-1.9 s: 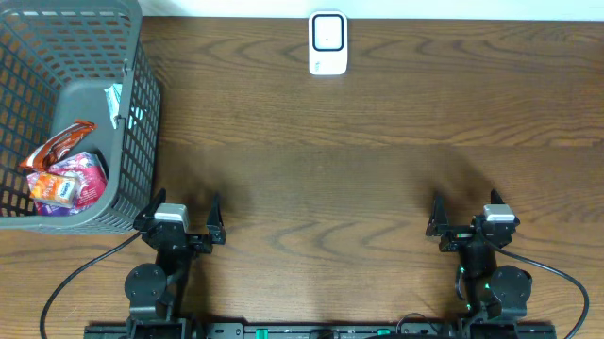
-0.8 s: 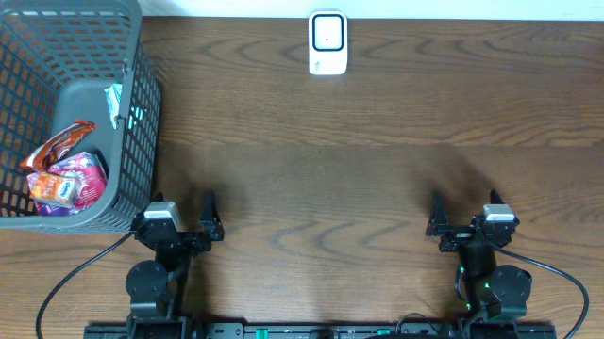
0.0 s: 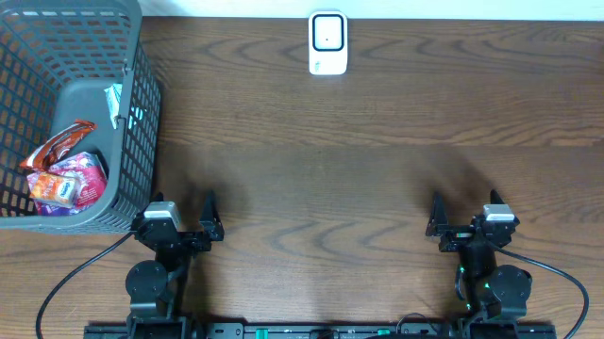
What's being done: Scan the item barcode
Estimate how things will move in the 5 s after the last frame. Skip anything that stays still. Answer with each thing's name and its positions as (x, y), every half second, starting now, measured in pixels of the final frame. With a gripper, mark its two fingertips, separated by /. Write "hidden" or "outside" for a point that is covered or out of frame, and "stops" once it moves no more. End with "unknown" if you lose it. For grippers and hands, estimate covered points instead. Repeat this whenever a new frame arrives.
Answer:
robot's left gripper: (162, 193)/(210, 192) (162, 193)/(210, 192) (162, 193)/(210, 192) (162, 193)/(210, 192) (162, 193)/(210, 192) (187, 190)/(227, 193) (155, 159)/(208, 184) outside/(55, 46) outside/(29, 129) (38, 199)/(67, 162) (56, 194)/(65, 183)

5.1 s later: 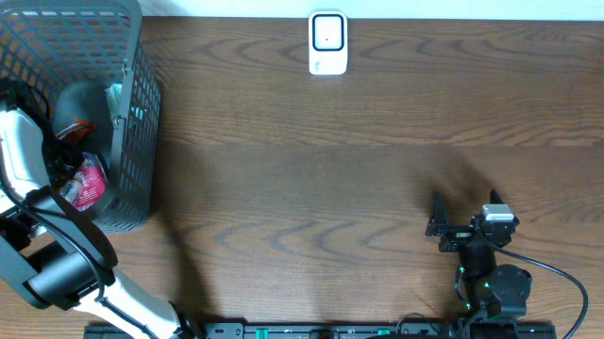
small orange tissue pack: (56, 189) (56, 189) hidden (268, 63) (300, 103) (334, 146) stops
pink and purple pouch: (68, 184) (68, 184) (68, 184) (68, 184) (68, 184) (68, 184) (68, 184) (68, 184) (69, 182) (71, 166) (134, 117)
robot's left gripper: (53, 200)/(70, 179) (60, 189)/(62, 187) (10, 88)/(12, 84) (264, 67)/(267, 67) (322, 126)/(325, 127) (283, 74)/(321, 76) outside/(36, 56) (43, 162)/(75, 137) (86, 190)/(100, 183) (88, 167)/(90, 166) (16, 83)/(19, 80)

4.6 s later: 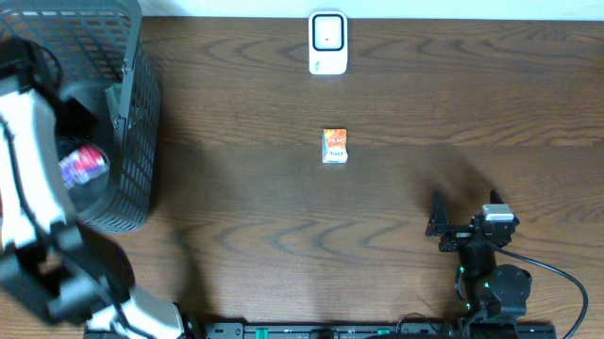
pink and purple pouch: (72, 162) (150, 106) (227, 74) (300, 137) stops
red-brown snack bar: hidden hidden hidden (71, 131) (71, 131) (71, 131) (71, 131) (72, 131) (54, 103) (94, 60) (223, 83)
robot's left gripper: (74, 141)/(77, 139) (29, 71)/(31, 68) (243, 81)/(246, 81) (290, 135)/(310, 136) (186, 28)/(236, 21) outside/(30, 69) (33, 117)/(75, 105) (52, 135)/(87, 130) (66, 130)/(68, 130) (68, 33)/(70, 32) (234, 84)/(235, 84)

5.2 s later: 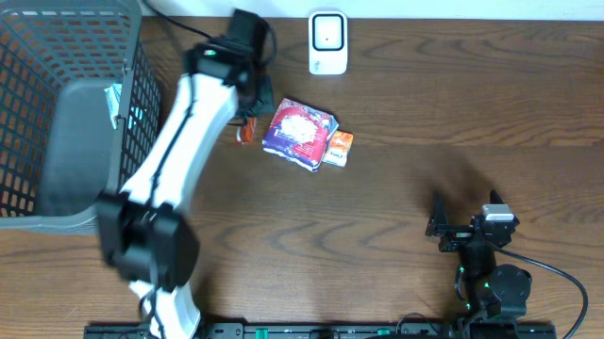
red-brown snack bar: (249, 110) (252, 138) stops
teal packet: (122, 105) (122, 105) (122, 105) (122, 105) (122, 105) (122, 105) (84, 67) (60, 36) (135, 74) (210, 113) (225, 127)
robot's left gripper: (247, 105)/(249, 105) (225, 123)/(254, 122) (43, 44)/(89, 16) (34, 73)/(68, 42) (77, 96)/(109, 73) (105, 115)/(127, 101) (114, 114)/(117, 112) (74, 7)/(79, 5) (231, 61)/(235, 62) (215, 107)/(218, 108) (207, 126)/(235, 132)

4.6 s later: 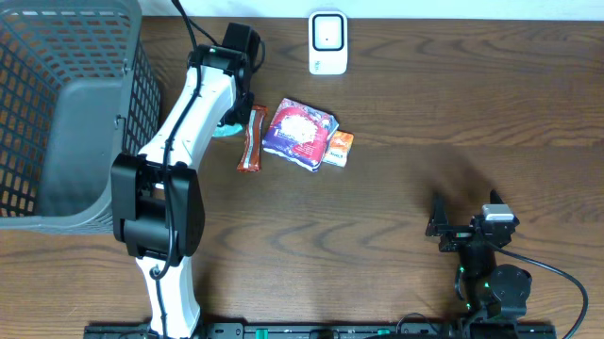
teal packet: (225, 121) (225, 129) (225, 138) (225, 143) stops
robot's left gripper: (217, 114)/(221, 115) (206, 127)/(234, 133) (174, 121)/(226, 114) stops
robot's right gripper: (438, 193)/(489, 191) (438, 192)/(489, 191) (438, 192)/(489, 191) (443, 184)/(497, 181) (470, 221)/(531, 187) (425, 116)/(478, 76) (386, 95)/(403, 70) (329, 117)/(371, 106) (340, 128)/(385, 116) (341, 124)/(387, 115) (345, 122)/(391, 113)

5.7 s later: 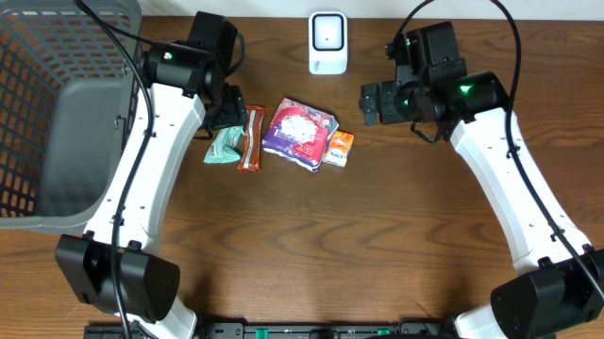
small orange tissue pack: (338, 148) (338, 148) (338, 148) (337, 148) (349, 145) (411, 128) (401, 136) (401, 136) (401, 136) hidden (401, 136)
robot's right gripper: (361, 103)/(408, 97) (355, 107)/(400, 102) (339, 131)/(363, 133) (336, 142)/(355, 146) (346, 150)/(346, 150) (420, 126)/(420, 126) (387, 136)/(401, 134) (350, 125)/(379, 119) (299, 120)/(327, 121) (318, 145)/(346, 146) (362, 116)/(393, 109)

